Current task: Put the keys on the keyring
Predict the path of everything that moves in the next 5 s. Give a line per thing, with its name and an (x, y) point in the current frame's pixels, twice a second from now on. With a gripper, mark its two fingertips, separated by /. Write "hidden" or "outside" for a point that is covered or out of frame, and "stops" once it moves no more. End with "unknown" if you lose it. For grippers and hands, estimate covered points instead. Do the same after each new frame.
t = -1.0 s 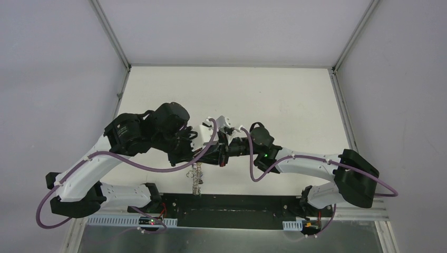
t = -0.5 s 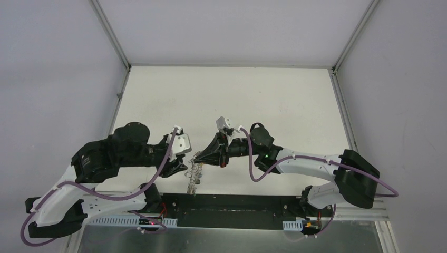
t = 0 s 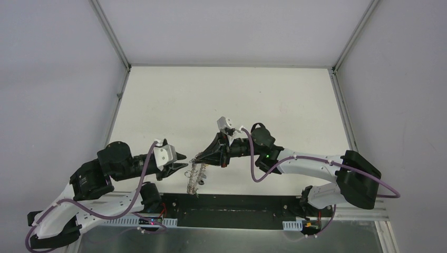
metal keyring disc with tagged keys: (196, 174) (197, 175) (197, 175) (204, 174) (205, 174) (206, 166) (218, 165) (228, 157) (235, 154) stops
robot's left gripper: (188, 158)/(189, 163) (194, 162)/(194, 162) (196, 164)/(197, 166) (190, 153)/(195, 173) (191, 151)/(200, 173) (189, 150)/(201, 169) (191, 149)/(204, 168) (192, 149)/(209, 161) (199, 150)/(217, 160) (176, 138)/(195, 138) (151, 129)/(171, 127)
robot's right gripper: (194, 160)/(194, 160) (195, 160)/(195, 160) (195, 160)/(195, 160) (199, 160)/(199, 160) (202, 157)/(202, 157) (204, 150)/(204, 150) (224, 151)/(224, 151) (239, 143)/(241, 140) (248, 138)/(262, 132) (266, 126)/(282, 126) (286, 127)/(305, 129)

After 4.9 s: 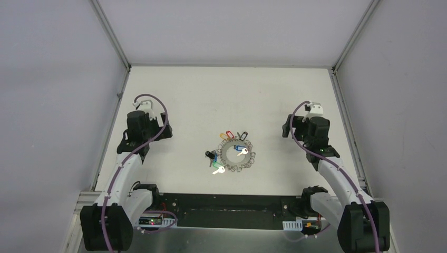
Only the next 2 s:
robot's left gripper: (152, 130)/(171, 127) (150, 130)/(169, 129) (153, 126)/(171, 125) (158, 117)/(176, 119) (159, 117)/(177, 119)
robot's right gripper: (284, 126)/(303, 127) (289, 130)/(309, 133) (293, 123)/(312, 126) (290, 121)/(308, 123) (290, 120)/(308, 123)

